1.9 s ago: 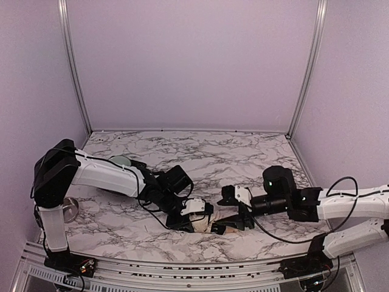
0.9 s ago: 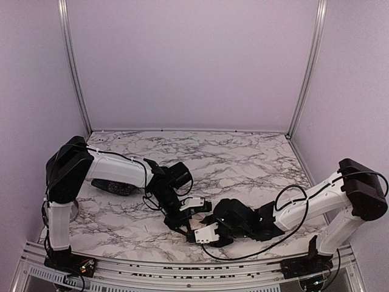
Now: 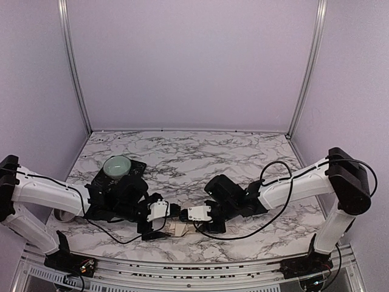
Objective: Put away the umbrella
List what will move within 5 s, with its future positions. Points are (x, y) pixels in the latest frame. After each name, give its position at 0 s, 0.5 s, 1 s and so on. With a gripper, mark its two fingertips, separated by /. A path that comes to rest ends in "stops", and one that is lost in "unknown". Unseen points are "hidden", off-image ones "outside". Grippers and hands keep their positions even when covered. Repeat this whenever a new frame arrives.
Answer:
beige folding umbrella: (196, 229) (197, 224) (199, 220) (201, 217) (200, 217) (203, 212) (200, 204) (196, 177) (200, 148) (206, 137) (207, 136)
robot's left gripper: (169, 209)/(170, 236) (182, 213)/(178, 240) (187, 212)/(185, 226) (190, 206)/(189, 225) (190, 209)/(190, 223) (191, 212)/(191, 219) (180, 203)/(181, 211) (176, 173)/(178, 181) (177, 147)/(180, 156) (182, 136)/(185, 146) (184, 136)/(186, 146)
robot's right gripper: (197, 232)/(196, 222) (197, 229)/(196, 221) (199, 224)/(199, 218) (200, 221)/(201, 216) (200, 221)/(200, 216) (201, 218)/(203, 207) (216, 190)/(223, 168) (224, 185)/(231, 166) (217, 196)/(223, 177) (201, 189)/(203, 169) (197, 194)/(196, 180)

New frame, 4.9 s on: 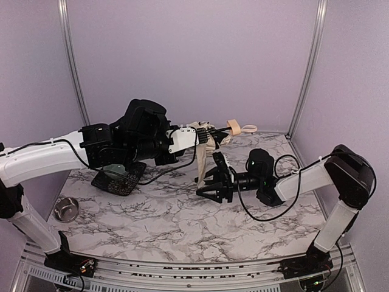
beige folding umbrella: (207, 136) (209, 136) (200, 126) (218, 163) (225, 181) (220, 211) (215, 226) (207, 224) (204, 223) (204, 212) (197, 193)
robot's left gripper: (184, 135)/(186, 145) (185, 136)/(187, 146) (177, 124)/(180, 133) (196, 166)/(197, 176) (206, 188)/(205, 197) (199, 212)/(197, 220) (195, 229)/(193, 234) (190, 226)/(190, 229) (187, 226)/(187, 230) (187, 214)/(187, 219) (185, 208)/(186, 213)
robot's right gripper: (197, 192)/(196, 181) (197, 184)/(197, 184) (198, 191)/(198, 191) (206, 150)/(206, 150) (198, 150)/(198, 149) (200, 187)/(200, 187) (196, 207)/(196, 207) (195, 218)/(195, 218) (192, 220)/(192, 220) (190, 237)/(190, 236) (200, 213)/(203, 203)

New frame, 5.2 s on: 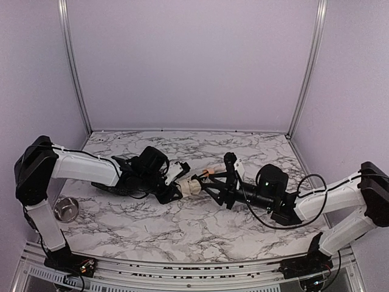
beige folding umbrella: (193, 184) (195, 163) (197, 158) (196, 171) (193, 188) (190, 203) (188, 204) (187, 199) (192, 174) (204, 165) (221, 186)
robot's left gripper: (177, 192)/(181, 197) (181, 169)/(187, 174) (182, 169)/(188, 175) (178, 178)/(184, 184) (178, 205)/(183, 218) (159, 179)/(170, 204) (140, 169)/(157, 190) (139, 168)/(156, 188) (112, 142)/(136, 156) (121, 149)/(144, 164) (123, 150)/(145, 165)
robot's right gripper: (202, 186)/(208, 177) (185, 175)/(190, 173) (192, 171)/(192, 171) (211, 177)/(212, 176) (229, 164)/(236, 161) (199, 177)/(207, 156) (177, 212)/(173, 191) (176, 214)/(174, 207) (176, 143)/(180, 134) (195, 186)/(200, 179) (196, 165)/(203, 159)

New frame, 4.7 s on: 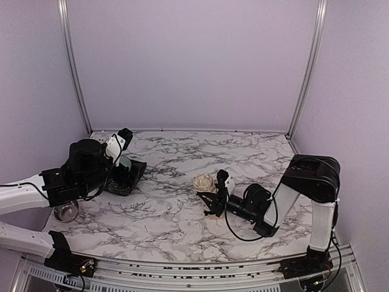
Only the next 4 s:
beige folding umbrella: (208, 195) (232, 177) (238, 177) (222, 179) (208, 181) (205, 184) (199, 192) stops
robot's left gripper: (123, 149)/(145, 164) (122, 150)/(145, 166) (122, 152)/(144, 168) (122, 152)/(144, 168) (124, 153)/(145, 170) (155, 175)/(167, 187) (177, 189)/(188, 198) (178, 189)/(188, 198) (165, 168)/(178, 180)
robot's right gripper: (199, 192)/(204, 186) (207, 140)/(216, 136) (234, 172)/(240, 167) (211, 182)/(227, 167) (205, 165)/(222, 153) (213, 185)/(222, 182) (198, 206)/(207, 205) (195, 205)/(205, 204) (230, 151)/(245, 151)

